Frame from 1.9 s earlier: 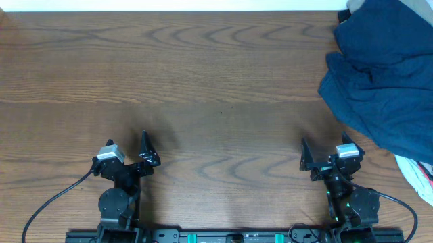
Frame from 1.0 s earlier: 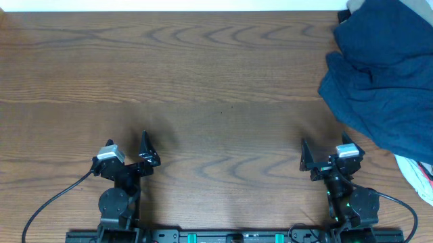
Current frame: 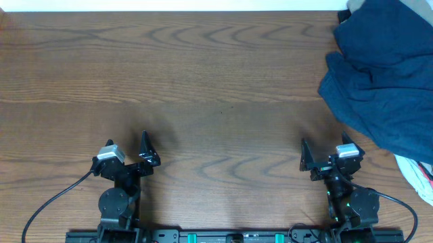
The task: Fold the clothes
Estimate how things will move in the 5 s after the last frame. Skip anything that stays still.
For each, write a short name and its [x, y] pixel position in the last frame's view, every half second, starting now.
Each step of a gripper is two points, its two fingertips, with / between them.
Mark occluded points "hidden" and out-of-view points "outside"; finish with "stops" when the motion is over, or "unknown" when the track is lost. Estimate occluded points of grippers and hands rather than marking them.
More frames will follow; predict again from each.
navy blue shorts: [387, 81] [387, 81] [387, 81] [387, 81] [387, 81] [387, 81] [387, 81] [387, 81] [387, 81] [387, 78] [363, 82]
robot's left gripper: [112, 141]/[145, 133] [112, 141]/[145, 133] [112, 141]/[145, 133] [112, 141]/[145, 133] [112, 141]/[145, 133] [117, 145]/[149, 137] [116, 141]/[151, 133] [124, 148]/[157, 142] stops
robot's right gripper: [304, 140]/[341, 133] [304, 140]/[341, 133] [304, 140]/[341, 133] [304, 140]/[341, 133] [304, 140]/[341, 133] [306, 139]/[341, 136] [304, 127]/[339, 126] [305, 103]/[338, 101] [322, 104]/[343, 104] [333, 106]/[333, 106] [297, 71]/[297, 71]

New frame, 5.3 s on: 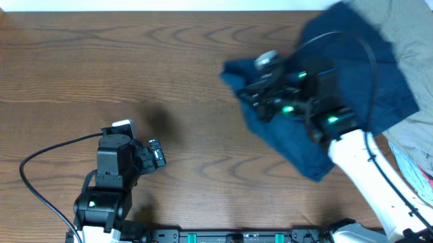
navy blue shorts: [326, 91] [290, 107] [290, 107] [283, 102] [276, 98] [269, 93] [251, 95] [251, 95] [251, 95] [242, 99] [213, 96]
robot's left gripper: [125, 148]/[158, 142] [125, 148]/[158, 142] [125, 148]/[158, 141] [125, 147]/[158, 141] [125, 147]/[158, 141] [125, 147]/[158, 141] [130, 149]/[161, 140] [163, 153]/[189, 142] [193, 153]/[215, 146] [184, 148]/[185, 148] [102, 102]/[131, 87]
robot's right gripper: [237, 92]/[237, 92] [223, 116]/[251, 102] [263, 143]/[296, 133] [255, 171]/[284, 159] [257, 178]/[258, 178] [206, 130]/[207, 130] [227, 127]/[256, 116] [293, 116]/[326, 118] [314, 117]/[346, 124] [314, 122]/[347, 129] [311, 125]/[344, 133]

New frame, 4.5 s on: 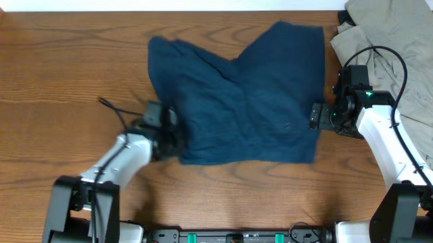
navy blue shorts: [242, 99] [213, 96] [207, 95] [207, 95] [207, 95] [209, 90] [212, 90] [210, 94] [206, 90] [203, 88] [205, 84]
robot's left gripper: [184, 148]/[185, 148] [102, 102]/[131, 87] [162, 148]/[188, 131] [211, 157]/[235, 160] [223, 167]/[245, 183] [229, 168]/[230, 169] [260, 96]/[261, 97] [254, 61]/[255, 61] [238, 44]/[239, 44] [237, 37]/[238, 37] [236, 35]/[237, 36]
robot's right gripper: [314, 122]/[347, 129] [311, 125]/[344, 133] [308, 122]/[340, 130] [308, 122]/[340, 130] [307, 122]/[339, 130] [307, 123]/[339, 131] [290, 125]/[319, 129] [245, 142]/[268, 133] [227, 148]/[244, 134] [214, 160]/[233, 142] [226, 142]/[226, 142]

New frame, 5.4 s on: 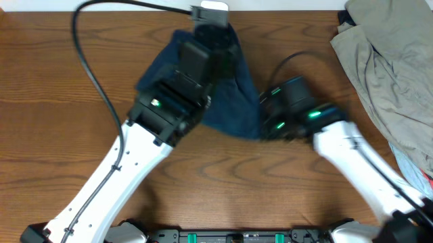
navy blue shorts: [206, 81] [270, 65] [286, 59] [287, 62] [266, 62] [237, 62] [207, 62] [173, 76] [168, 77] [173, 73] [187, 70]
robot's left gripper: [214, 32]/[215, 32] outside [195, 5]/[196, 5] [195, 6]/[196, 6] outside [161, 6]/[161, 6] outside outside outside outside outside
robot's right gripper: [262, 129]/[262, 129] [363, 14]/[363, 14] [371, 18]/[371, 18] [369, 8]/[369, 8] outside [383, 11]/[390, 12] [285, 54]/[308, 43] [254, 66]/[269, 52] [252, 86]/[269, 67] [236, 100]/[249, 76] [265, 53]/[265, 53]

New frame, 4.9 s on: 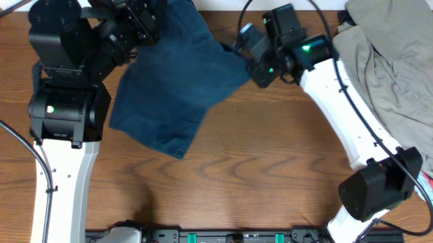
navy blue shorts: [173, 76] [277, 30] [243, 55] [235, 90] [224, 113] [226, 112] [228, 112] [228, 112] [231, 113] [236, 114] [227, 131]
robot's left gripper: outside outside [181, 69]/[182, 68] [145, 100]/[156, 96] [148, 109]/[174, 99] [185, 143]/[211, 135] [196, 157]/[217, 145] [205, 147]/[218, 140] [204, 149]/[217, 142] [206, 148]/[211, 145] [172, 155]/[173, 154]
robot's right gripper: [255, 64]/[255, 64] outside [324, 66]/[324, 66] [293, 124]/[299, 122] [302, 85]/[323, 81] [304, 65]/[328, 62] [301, 67]/[325, 64] [313, 91]/[323, 90] [323, 112]/[323, 112] [325, 126]/[325, 126] [327, 143]/[327, 143]

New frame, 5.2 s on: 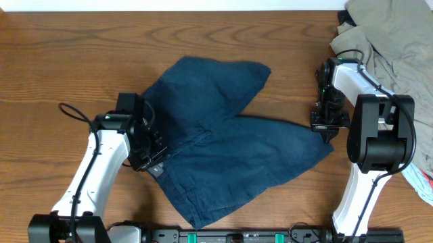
navy blue shorts: [220, 142] [214, 145] [212, 145] [223, 140] [264, 122] [264, 122] [264, 121] [264, 120] [255, 109] [242, 99] [235, 94]
robot's left gripper: [164, 158]/[165, 158] [152, 180]/[152, 180] [151, 180]/[152, 179] [156, 159]/[157, 158] [180, 130]/[181, 129] [185, 155]/[194, 152] [200, 177]/[220, 173] [216, 183]/[217, 183] [188, 157]/[188, 157] [168, 140]/[169, 139] [171, 153]/[178, 147]
robot's right gripper: [327, 142]/[327, 142] [291, 102]/[306, 104] [243, 87]/[256, 86] [266, 81]/[266, 81] [327, 92]/[333, 94] [327, 115]/[350, 122] [321, 143]/[345, 151] [320, 157]/[343, 164] [310, 152]/[320, 157] [283, 122]/[296, 125] [292, 130]/[310, 132]

